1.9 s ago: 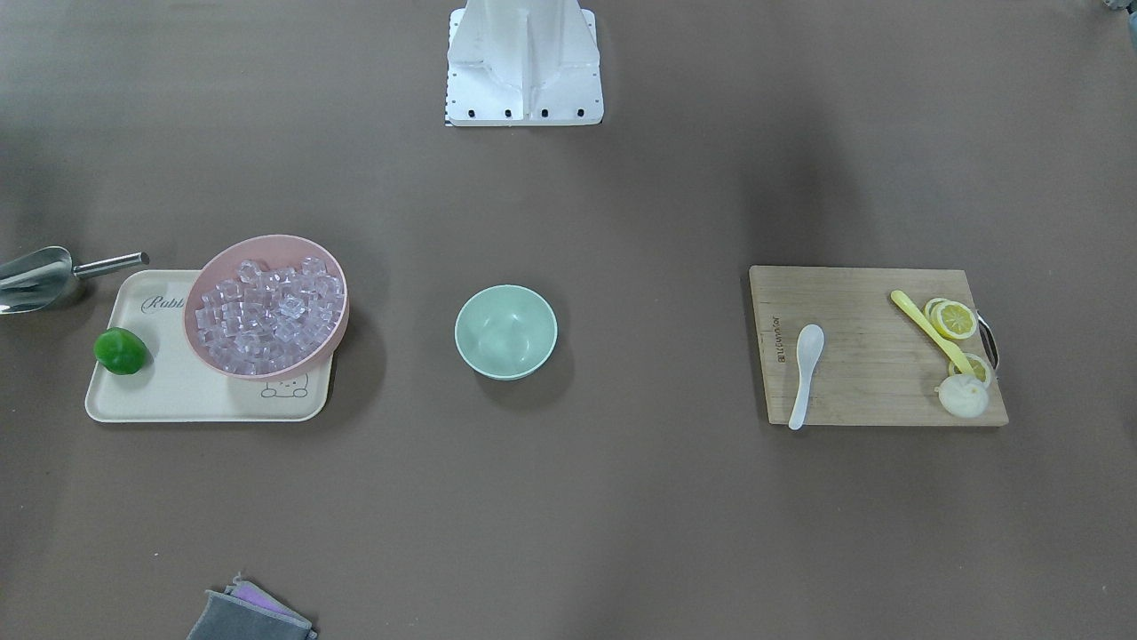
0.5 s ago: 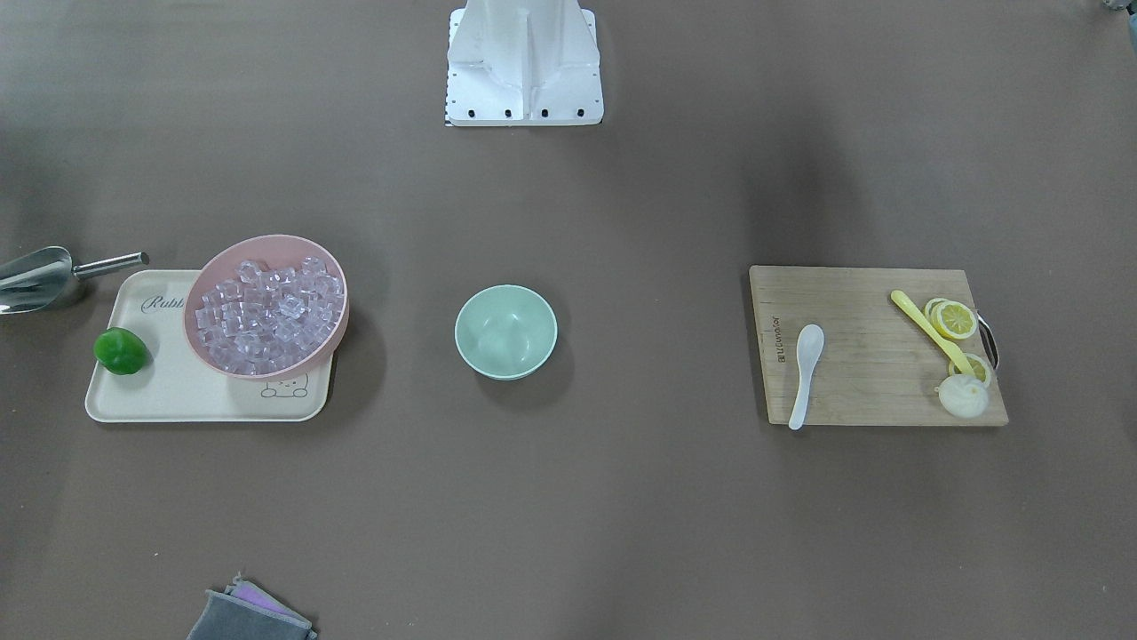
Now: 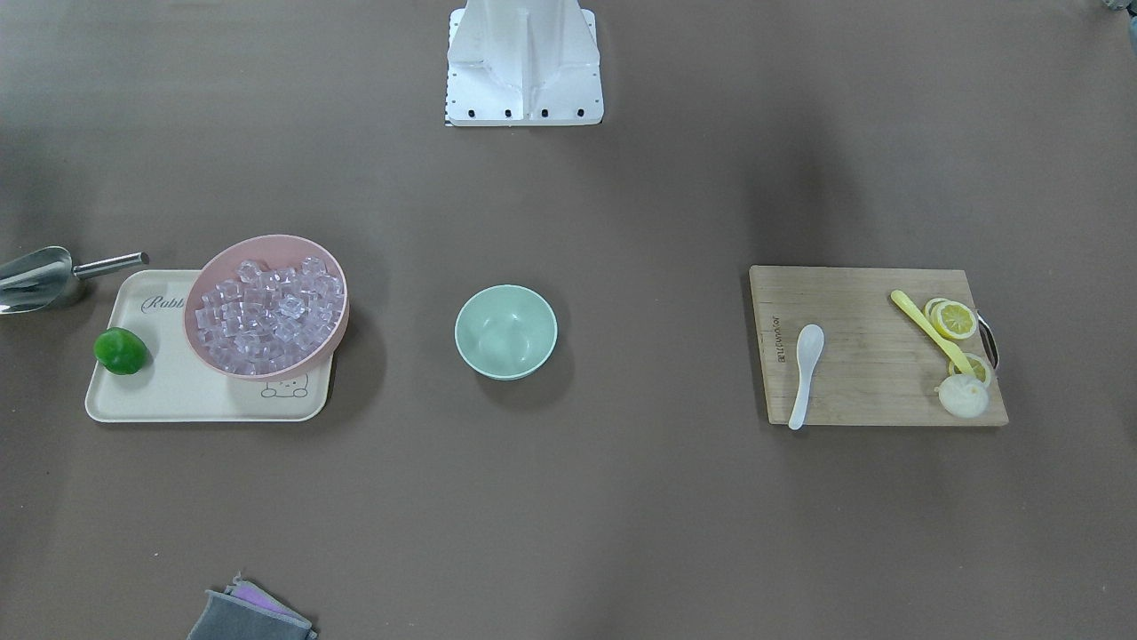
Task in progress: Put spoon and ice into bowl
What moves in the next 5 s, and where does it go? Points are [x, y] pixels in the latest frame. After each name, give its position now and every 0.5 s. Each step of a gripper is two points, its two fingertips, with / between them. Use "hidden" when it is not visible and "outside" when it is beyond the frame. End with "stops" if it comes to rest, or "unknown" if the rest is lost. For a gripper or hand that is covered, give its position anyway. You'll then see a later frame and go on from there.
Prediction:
robot's left gripper: outside outside outside outside outside outside/[1085, 287] [999, 340]/[929, 324] [890, 382]/[825, 370] [824, 388]/[765, 377] [810, 388]/[765, 379] [811, 390]/[767, 380]
robot's right gripper: outside outside outside outside outside outside outside outside outside [3, 277]/outside [13, 276]/outside

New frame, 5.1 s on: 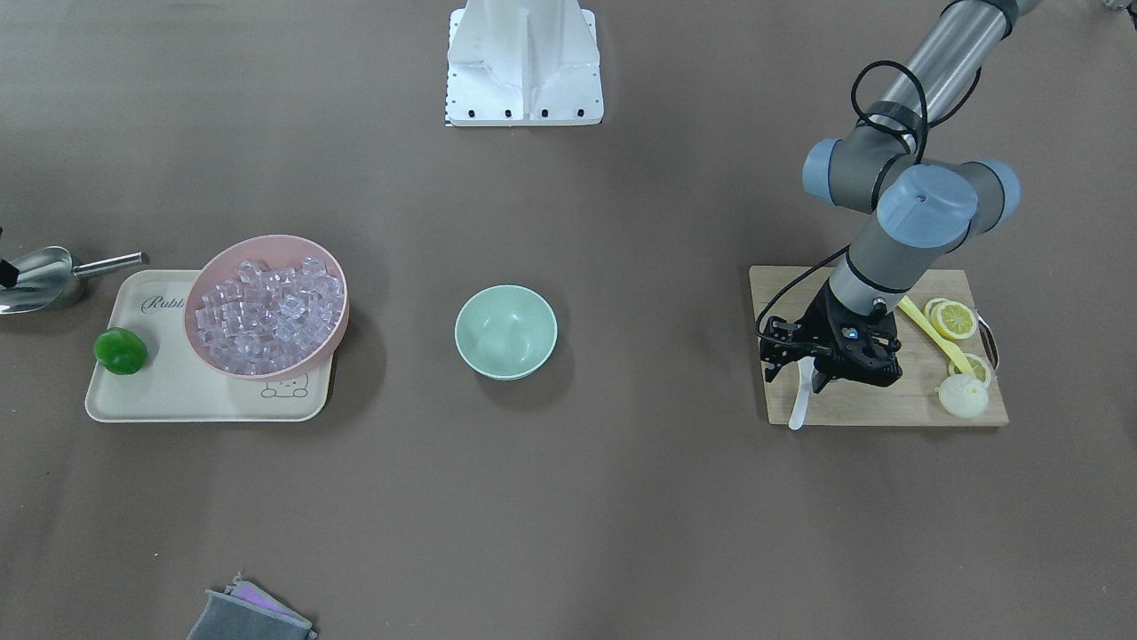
white spoon: [807, 370] [807, 370] [807, 370] [806, 371] [798, 373] [782, 377] [766, 380] [761, 380] stops
robot's left gripper: [812, 391]/[768, 380] [816, 397]/[774, 385] [814, 399]/[779, 389] [805, 398]/[790, 394] [807, 400]/[795, 397] [799, 409]/[786, 407] [771, 413]/[758, 412] [768, 414]/[755, 413] [761, 411]/[749, 410] stops
robot's right gripper: [13, 276]/outside [15, 276]/outside [16, 276]/outside [16, 277]/outside [16, 277]/outside [46, 270]/outside [185, 252]/[110, 288] [280, 264]/[217, 300] [299, 288]/[239, 323] [317, 295]/[263, 327] [317, 302]/[266, 332]

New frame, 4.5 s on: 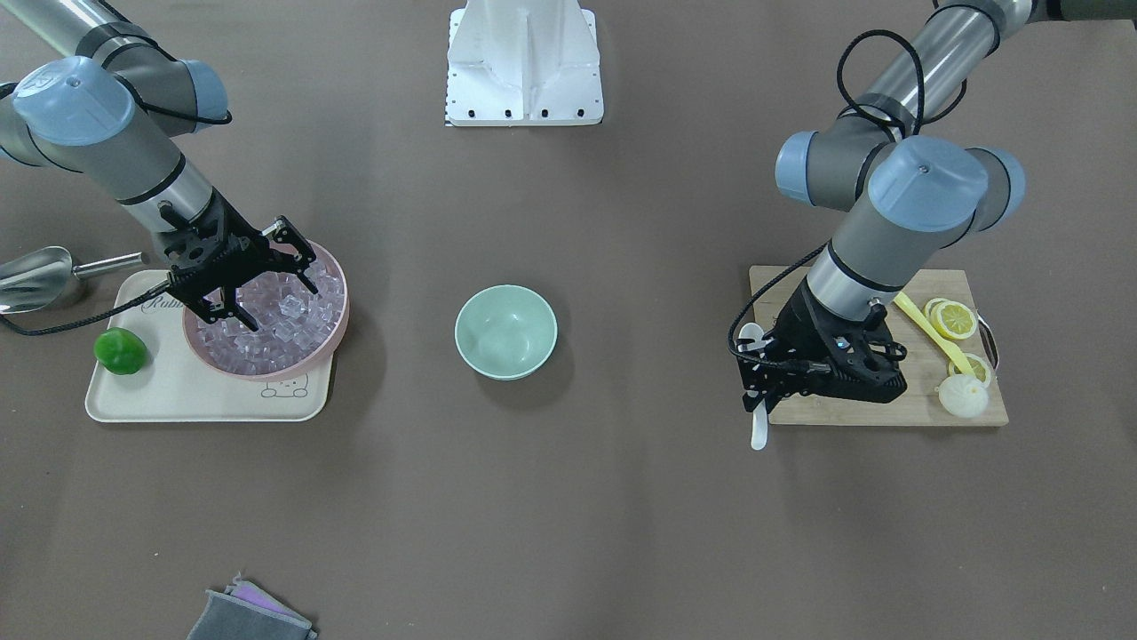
robot's right gripper: [317, 296]/[263, 327] [317, 302]/[266, 332] [313, 308]/[272, 330] [310, 312]/[277, 329] [307, 314]/[278, 329] [294, 320]/[289, 323] [295, 319]/[287, 323] [304, 311]/[271, 328] [296, 306]/[264, 322] stops

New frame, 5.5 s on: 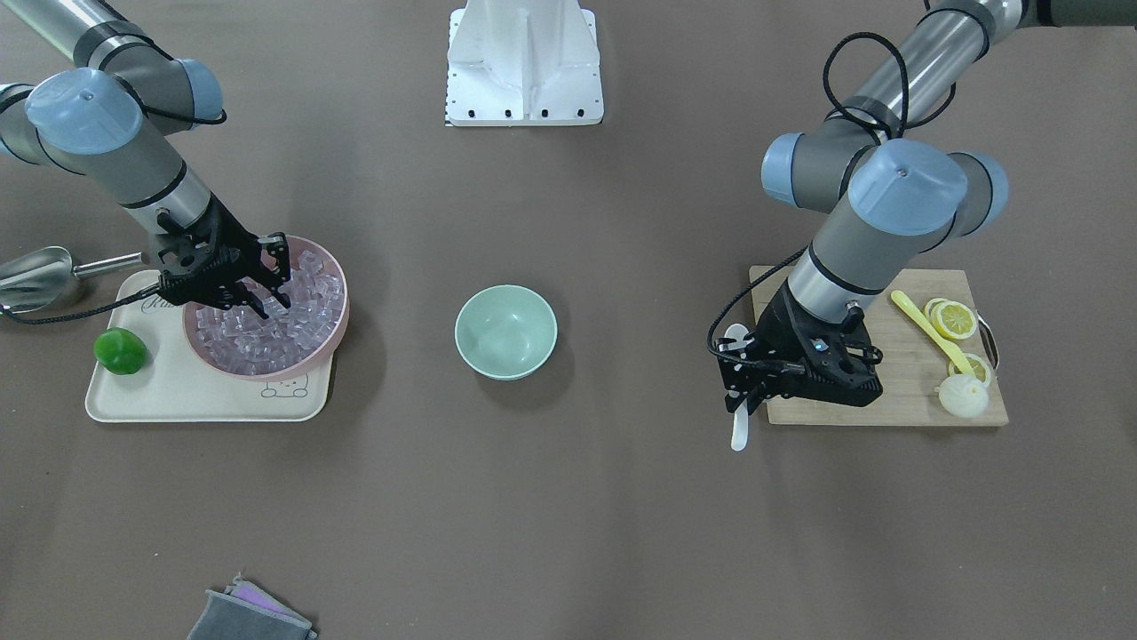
white spoon: [737, 379] [656, 366] [574, 353] [513, 344] stops
clear ice cube: [275, 308] [281, 297] [287, 287] [303, 280] [351, 286] [398, 291] [442, 303] [484, 322] [524, 340] stops
robot's left gripper: [739, 411]/[727, 409] [655, 379]/[643, 378] [534, 343]/[522, 341] [509, 363]/[497, 361] [517, 363]/[491, 358] [628, 394]/[561, 378] [742, 422]/[674, 400] [756, 424]/[688, 402] [786, 433]/[717, 414] [978, 444]/[903, 427] outside
robot's right gripper: [289, 306]/[271, 314] [284, 283]/[265, 291] [303, 279]/[282, 287] [307, 280]/[286, 287] [322, 278]/[301, 285] [382, 285]/[361, 292] [491, 315]/[471, 320] [527, 326]/[506, 331] [542, 309]/[473, 324] [393, 286]/[314, 300] [89, 256]/outside

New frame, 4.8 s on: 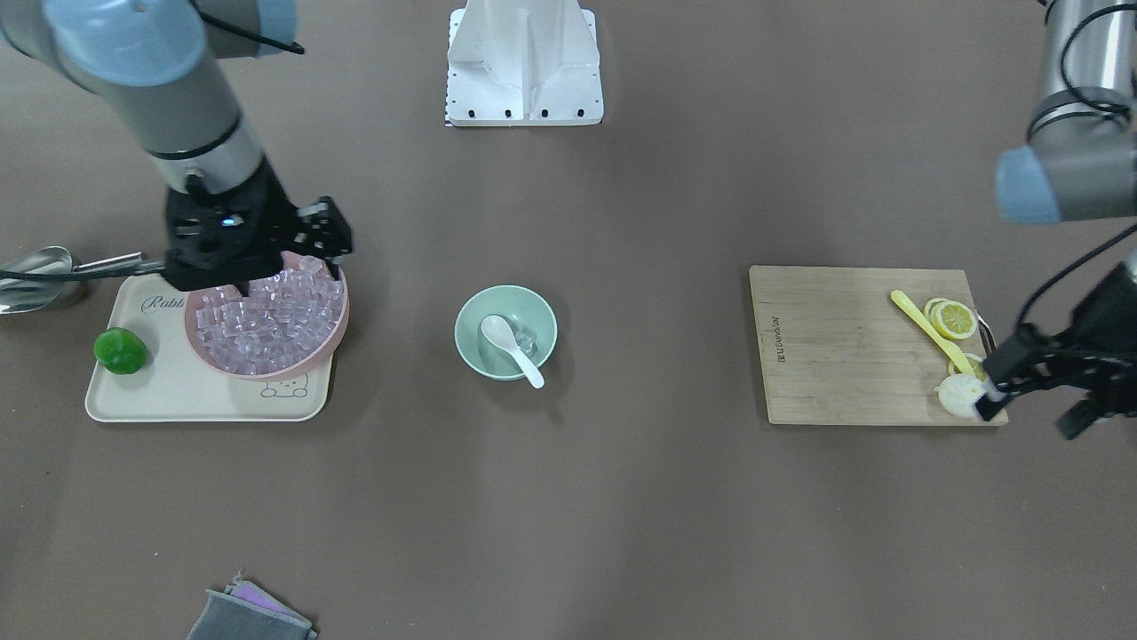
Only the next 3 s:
robot's left gripper: outside/[1089, 398] outside outside outside outside stops
robot's right gripper: [226, 270]/[138, 284] outside outside outside outside outside outside

